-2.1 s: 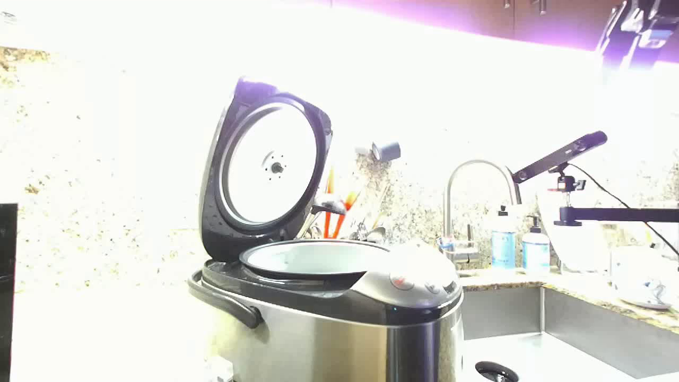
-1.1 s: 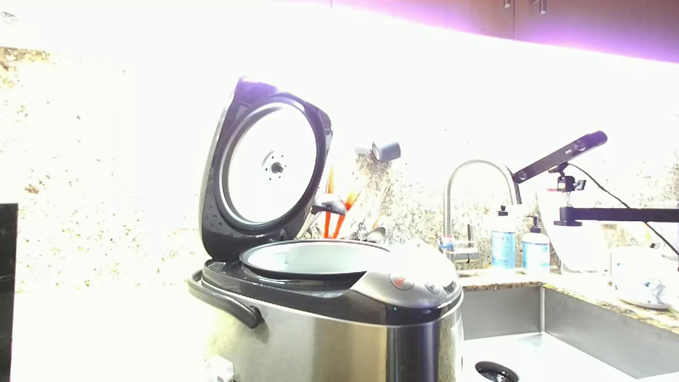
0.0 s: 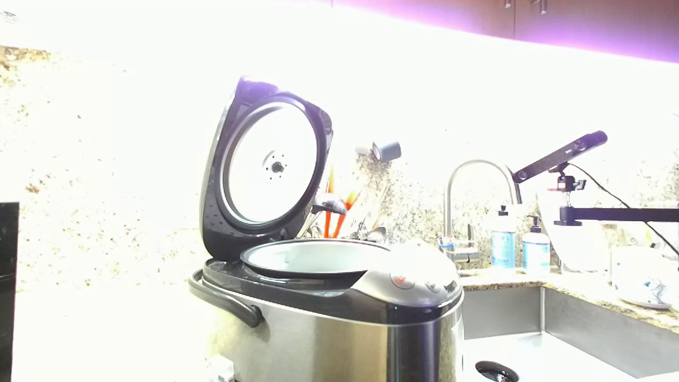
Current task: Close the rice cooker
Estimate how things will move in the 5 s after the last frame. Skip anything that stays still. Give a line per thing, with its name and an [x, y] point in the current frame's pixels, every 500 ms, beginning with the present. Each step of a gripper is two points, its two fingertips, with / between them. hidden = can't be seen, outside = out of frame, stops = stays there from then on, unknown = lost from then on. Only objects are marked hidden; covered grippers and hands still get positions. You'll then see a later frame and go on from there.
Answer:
rice cooker lid: [265, 170] [265, 170] [265, 170] [265, 170] [265, 170] [265, 170] [265, 170] [274, 172] [290, 185] [302, 203] [306, 222]
gripper: outside outside [328, 7]/[300, 0] [291, 40]/[254, 35] [270, 52]/[229, 42] [256, 61]/[215, 57] [263, 88]/[225, 92] [291, 87]/[263, 100] [313, 105]/[298, 119] [333, 139]/[327, 156] [331, 164]/[326, 186]

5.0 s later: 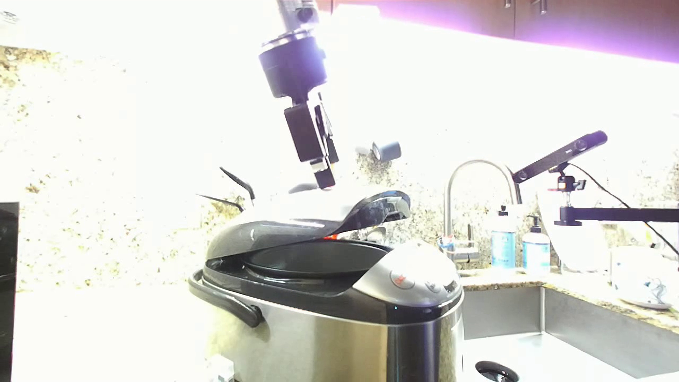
rice cooker lid: [306, 222] [304, 215] [305, 217] [308, 240] [307, 246] [306, 251] stops
gripper: [331, 164]/[326, 186] [304, 185]/[290, 211] [298, 189]/[280, 212] [308, 208]/[287, 227] [307, 219]/[285, 240] [305, 223]/[283, 245] [303, 222]/[280, 246] [302, 222]/[280, 247] [301, 223]/[280, 247] [294, 234]/[285, 245] [271, 216]/[271, 216]

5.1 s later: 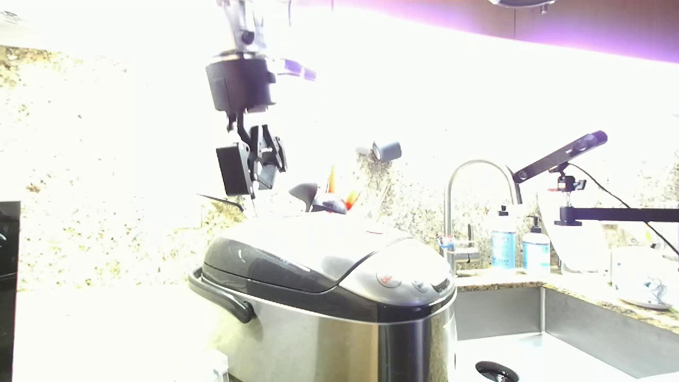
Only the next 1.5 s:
gripper: [265, 206]/[265, 206] [252, 146]/[252, 146] [261, 133]/[252, 136] [261, 132]/[252, 135]

